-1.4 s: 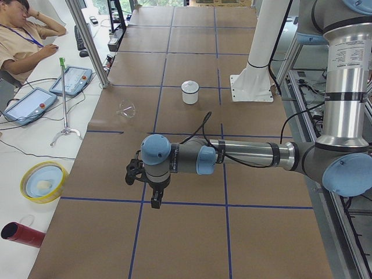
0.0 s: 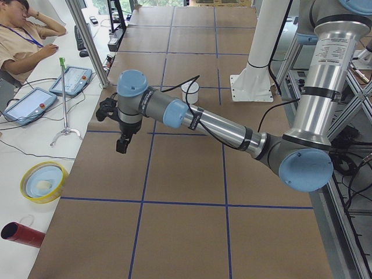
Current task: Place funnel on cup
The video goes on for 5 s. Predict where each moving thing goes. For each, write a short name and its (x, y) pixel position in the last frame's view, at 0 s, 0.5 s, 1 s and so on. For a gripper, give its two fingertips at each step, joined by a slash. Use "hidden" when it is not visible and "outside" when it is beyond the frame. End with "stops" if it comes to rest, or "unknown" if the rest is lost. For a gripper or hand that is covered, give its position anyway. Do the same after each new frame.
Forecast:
white round lid: (190, 87) (190, 87) (190, 87) (190, 87) (190, 87) (190, 87) (190, 87) (190, 86) (190, 83) (189, 86) (186, 103)
robot's left gripper: (122, 141)/(131, 124) (144, 102)/(150, 87) (169, 85)/(170, 72) (181, 85)/(180, 75) (187, 87)/(185, 78) (189, 88)/(188, 79) (190, 88)/(189, 80) (190, 86)/(189, 83) (189, 82)/(189, 78) (187, 86)/(187, 83) (184, 108)/(185, 104)

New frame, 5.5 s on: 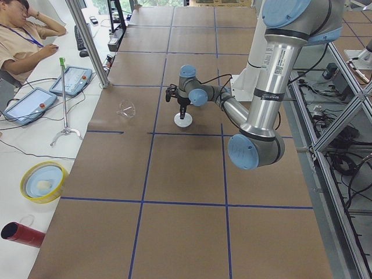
clear funnel: (127, 109) (127, 109) (127, 109) (127, 109) (127, 109) (127, 109) (127, 109) (127, 109) (127, 109) (126, 109) (128, 98)
robot's left gripper: (182, 119)/(183, 115) (183, 121)/(183, 117) (183, 120)/(184, 111) (173, 105)/(169, 92) (153, 98)/(144, 85) (139, 105)/(128, 95) (132, 108)/(121, 99) (127, 106)/(120, 100) (123, 105)/(120, 103) (122, 105)/(120, 104) (119, 91)/(118, 91)

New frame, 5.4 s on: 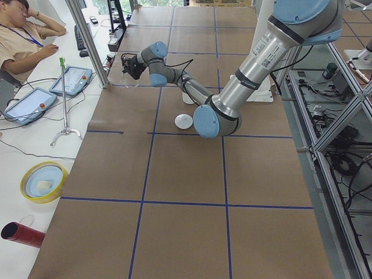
clear funnel: (130, 79) (151, 76) (171, 74) (188, 73) (190, 79) (190, 83) (190, 85) stops
robot's left gripper: (126, 72)/(125, 71) (150, 51)/(150, 50) (174, 55)/(174, 55) (184, 68)/(184, 68) (185, 76)/(185, 76) (186, 80)/(186, 80) (186, 82)/(186, 82) (187, 84)/(187, 84) (189, 82)/(185, 78) (176, 81)/(175, 70) (150, 106)/(156, 94)

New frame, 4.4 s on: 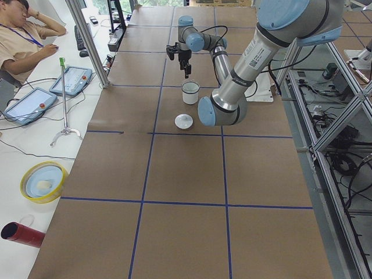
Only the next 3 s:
robot's left gripper: (182, 79)/(179, 69) (156, 95)/(159, 83) (145, 158)/(153, 142) (162, 202)/(166, 182) (166, 202)/(170, 180) stops

